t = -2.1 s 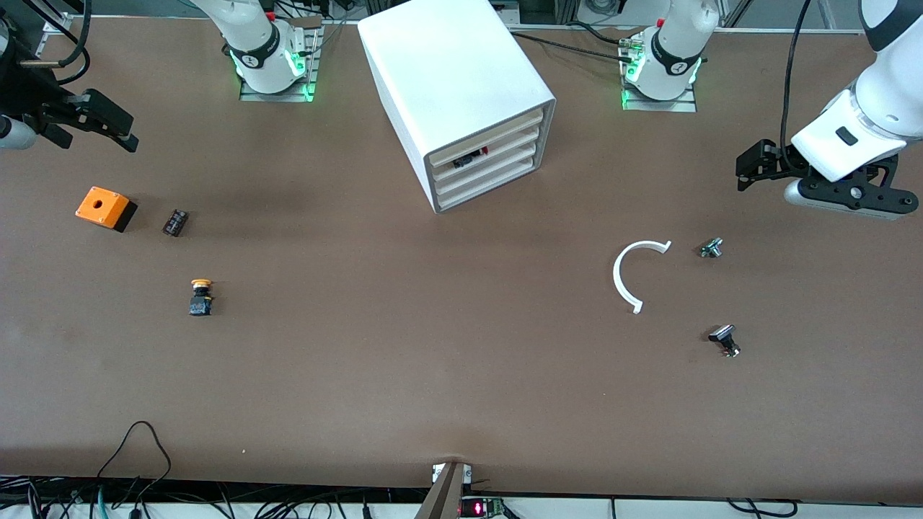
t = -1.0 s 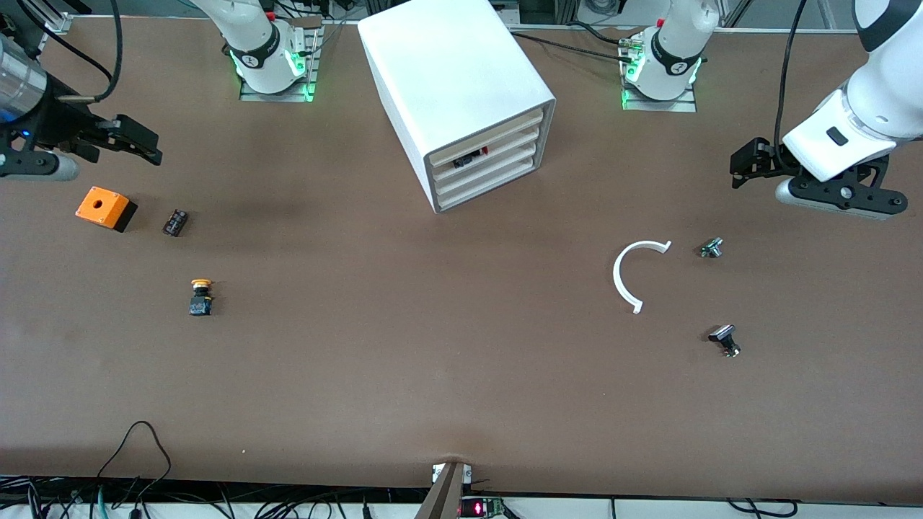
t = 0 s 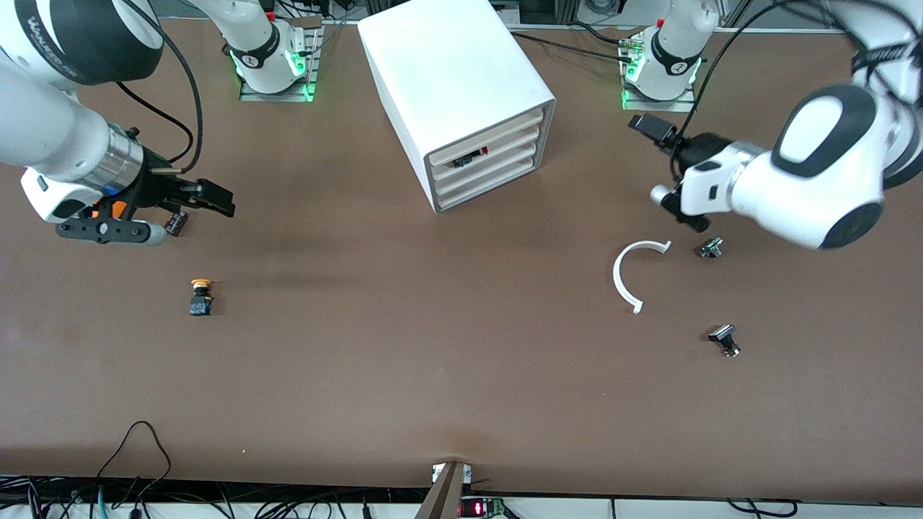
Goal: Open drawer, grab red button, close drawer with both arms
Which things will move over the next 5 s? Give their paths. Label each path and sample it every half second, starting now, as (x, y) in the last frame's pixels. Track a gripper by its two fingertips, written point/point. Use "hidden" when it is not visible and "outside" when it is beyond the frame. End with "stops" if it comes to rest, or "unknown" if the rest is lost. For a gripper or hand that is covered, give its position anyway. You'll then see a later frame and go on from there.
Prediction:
red push button: (470, 157) (470, 157) (470, 157) (470, 157) (470, 157) (470, 157) (470, 157) (470, 157) (476, 166) (488, 185) (496, 198)
white drawer: (466, 110) (466, 110) (466, 110) (466, 110) (466, 110) (466, 110) (466, 110) (466, 110) (472, 122) (482, 143) (489, 157)
robot's left gripper: (633, 121)/(661, 144) (586, 172)/(595, 201) (548, 160)/(556, 187) (516, 152)/(524, 178) (511, 144)/(516, 165) (507, 146)/(509, 153) (504, 145)/(506, 149) (505, 145)/(505, 150) (511, 156)/(512, 160) (528, 180)/(529, 184) (534, 191)/(535, 195)
robot's right gripper: (180, 209)/(230, 212) (223, 224)/(270, 231) (271, 233)/(317, 246) (306, 226)/(350, 244) (327, 231)/(370, 252) (338, 231)/(382, 252) (338, 233)/(381, 254) (353, 232)/(394, 257) (373, 237)/(413, 264) (411, 235)/(444, 266) (459, 211)/(489, 244)

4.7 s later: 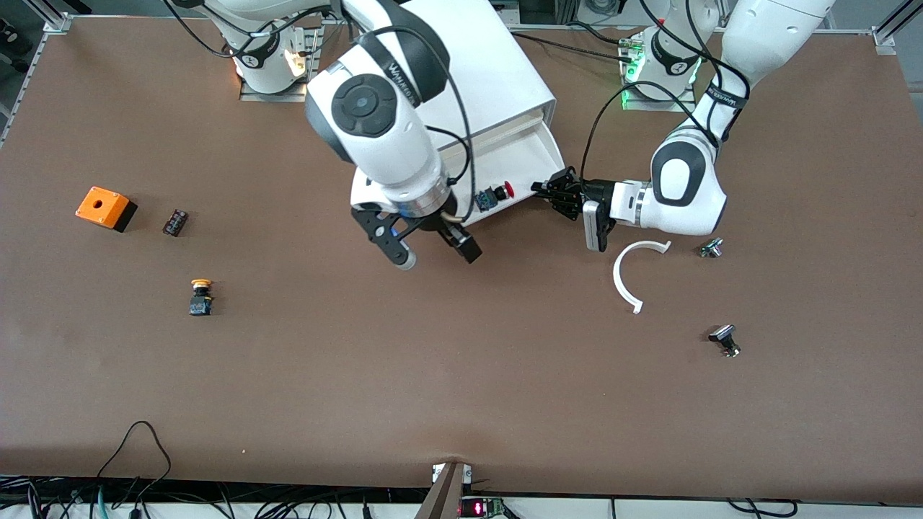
red push button: (493, 196) (498, 200) (498, 200) (498, 200) (498, 200) (498, 199) (463, 213) (402, 239) (312, 279) (259, 303) (247, 307)
robot's left gripper: (531, 187)/(532, 192) (535, 193)/(536, 197) (542, 192)/(546, 212) (586, 176)/(595, 209) (603, 168)/(622, 196) (632, 165)/(670, 184) (669, 177)/(716, 191) (659, 219)/(707, 225) (553, 248)/(595, 241) (522, 234)/(559, 221) (496, 212)/(533, 198)
robot's right gripper: (438, 224)/(470, 257) (475, 198)/(505, 230) (483, 179)/(513, 209) (482, 180)/(509, 211) (485, 183)/(509, 211) (493, 193)/(502, 204) (485, 195)/(495, 206) (398, 227)/(413, 235) (301, 266)/(318, 269) (249, 300)/(264, 299) (243, 299)/(256, 299)

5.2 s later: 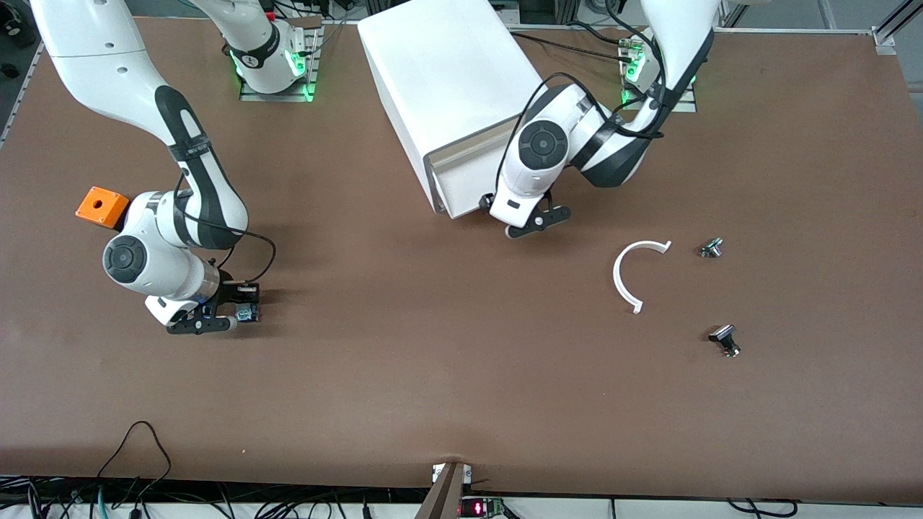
white drawer: (480, 141) (470, 119) (466, 110) stops
robot's left gripper: (492, 207)/(528, 194) (473, 185)/(508, 171) (470, 181)/(506, 168) (468, 178)/(504, 165) (473, 181)/(510, 168) (519, 205)/(562, 196) (612, 213)/(664, 213) (718, 193)/(777, 202) (740, 184)/(797, 192) (746, 184)/(803, 191) (751, 183)/(808, 188)
robot's right gripper: (242, 301)/(255, 300) (242, 304)/(255, 303) (210, 308)/(249, 305) (184, 297)/(229, 292) (161, 257)/(212, 253) (132, 225)/(188, 225) (98, 183)/(158, 185) (67, 164)/(127, 170) stops

